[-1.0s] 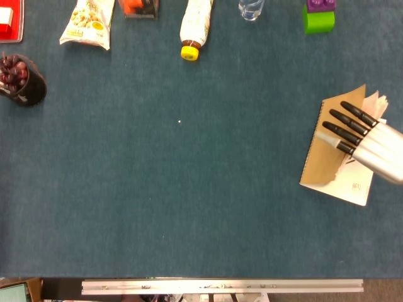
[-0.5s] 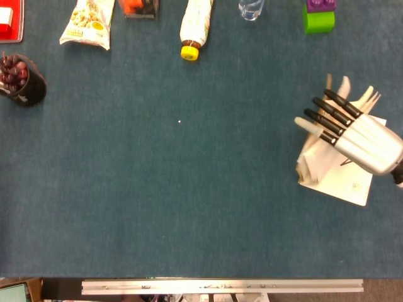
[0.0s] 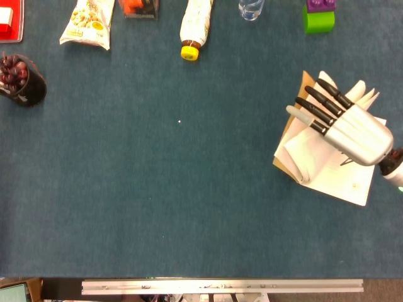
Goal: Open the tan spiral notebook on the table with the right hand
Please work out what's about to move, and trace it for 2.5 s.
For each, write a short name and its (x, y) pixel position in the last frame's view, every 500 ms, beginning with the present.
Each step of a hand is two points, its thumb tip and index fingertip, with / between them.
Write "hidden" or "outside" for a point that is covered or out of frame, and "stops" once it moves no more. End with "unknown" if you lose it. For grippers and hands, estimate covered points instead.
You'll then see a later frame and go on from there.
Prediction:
tan spiral notebook: (331, 141) (320, 141) (313, 141) stops
five-fingered robot hand: (318, 131)/(287, 108) (303, 128)/(271, 102) (289, 125)/(258, 97) (284, 119)/(256, 90) (316, 122)/(290, 93) (376, 136)/(361, 107)

